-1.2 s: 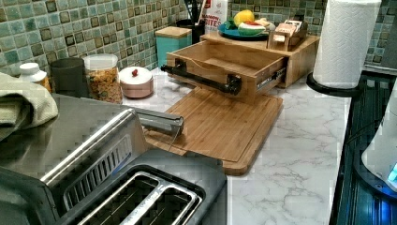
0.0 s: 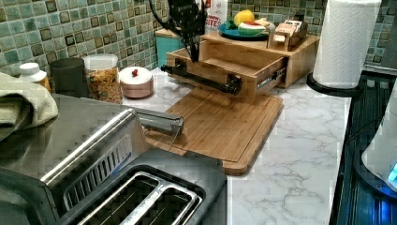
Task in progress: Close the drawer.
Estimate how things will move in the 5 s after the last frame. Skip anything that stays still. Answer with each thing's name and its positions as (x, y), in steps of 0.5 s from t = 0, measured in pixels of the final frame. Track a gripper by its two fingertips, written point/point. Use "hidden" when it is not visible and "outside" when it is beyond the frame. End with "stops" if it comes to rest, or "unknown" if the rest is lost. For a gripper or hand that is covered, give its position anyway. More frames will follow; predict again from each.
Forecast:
wooden drawer with black handle: (226, 69) (226, 69) (226, 69) (226, 69) (226, 69) (226, 69) (226, 69) (229, 68) (236, 65) (247, 60) (251, 58)
black robot gripper: (193, 62)/(197, 62) (186, 74)/(189, 74) (181, 71)/(185, 71) (178, 76)/(181, 76) (179, 82)/(183, 82) (184, 89)/(188, 89) (183, 86)/(186, 86) (188, 85)/(191, 85) (198, 81)/(201, 81) (214, 72)/(217, 72) (221, 69)/(225, 69)

